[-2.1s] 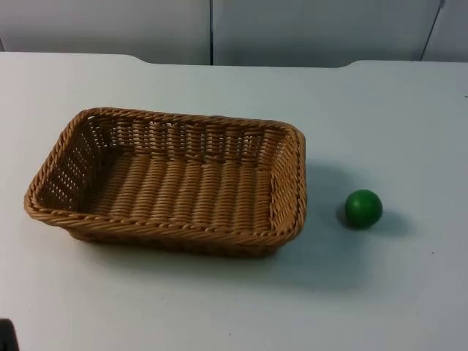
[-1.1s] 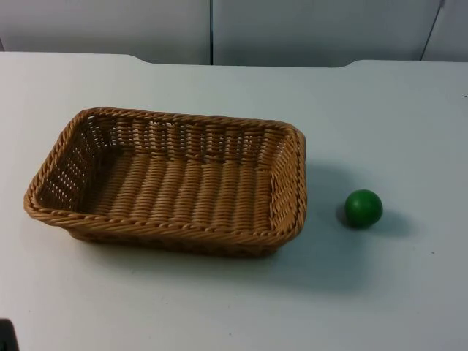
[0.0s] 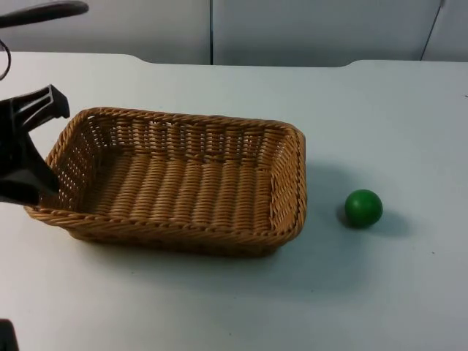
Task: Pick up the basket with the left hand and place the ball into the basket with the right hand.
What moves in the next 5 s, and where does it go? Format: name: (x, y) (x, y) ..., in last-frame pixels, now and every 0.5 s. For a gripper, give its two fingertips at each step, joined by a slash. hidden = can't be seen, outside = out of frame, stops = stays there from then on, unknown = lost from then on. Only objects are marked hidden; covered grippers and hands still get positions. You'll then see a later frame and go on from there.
brown wicker basket: (169, 181) (169, 181) (169, 181) (163, 183) (157, 165) (129, 159) (141, 151) (149, 147) stops
robot's left gripper: (46, 201)/(58, 194) (18, 178)/(61, 152) (19, 214)/(63, 191) (29, 232)/(50, 219) (38, 225)/(50, 214) (12, 213)/(23, 201) (14, 196)/(25, 183) (22, 204)/(33, 191) stops

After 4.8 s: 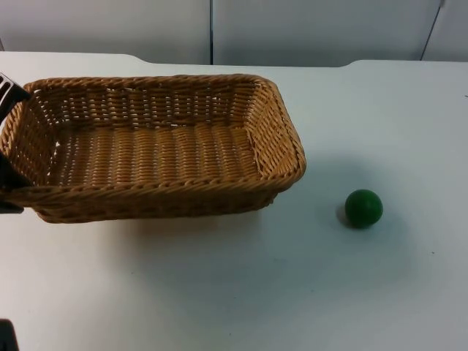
green ball: (363, 208) (363, 208) (363, 208) (363, 208) hidden hidden hidden hidden hidden hidden (157, 141)
robot's right gripper: outside outside (431, 154)/outside (362, 213)/(403, 205) (356, 211)/(384, 204) (327, 18)/(358, 8) (153, 76)/(185, 64) (135, 138)/(165, 125) (132, 149)/(161, 136) (127, 142)/(160, 128) (114, 100)/(155, 84)

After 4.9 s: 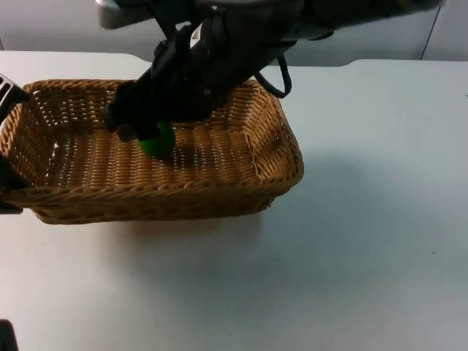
brown wicker basket: (149, 151) (149, 150) (143, 152) (138, 163) (145, 177) (152, 174) stops
green ball: (157, 139) (156, 151) (150, 165) (146, 182) (152, 189) (162, 176) (174, 149) stops
robot's left gripper: (22, 205)/(33, 192) (22, 205)/(33, 192) (15, 198)/(26, 186) (10, 210)/(22, 199) (9, 238)/(47, 211) (17, 192)/(63, 163) outside outside outside outside outside
robot's right gripper: (120, 134)/(162, 116) outside outside outside outside outside outside outside outside outside outside

